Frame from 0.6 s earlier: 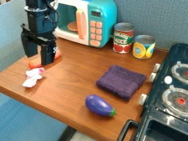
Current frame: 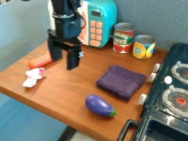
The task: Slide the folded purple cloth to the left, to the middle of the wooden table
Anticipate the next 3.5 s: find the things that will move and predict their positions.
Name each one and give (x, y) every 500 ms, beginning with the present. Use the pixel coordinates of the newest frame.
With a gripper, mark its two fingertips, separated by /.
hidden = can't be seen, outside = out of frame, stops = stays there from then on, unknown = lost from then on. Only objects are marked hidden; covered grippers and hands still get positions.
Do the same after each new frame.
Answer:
folded purple cloth: (121, 82) (121, 82) (121, 82) (118, 82) (102, 81) (88, 79) stops
black robot gripper: (57, 60)/(72, 69) (79, 68)/(94, 76) (101, 75)/(117, 84) (106, 79)/(122, 88) (87, 77)/(103, 87) (69, 71)/(84, 81) (64, 67)/(79, 76) (61, 64)/(75, 72)

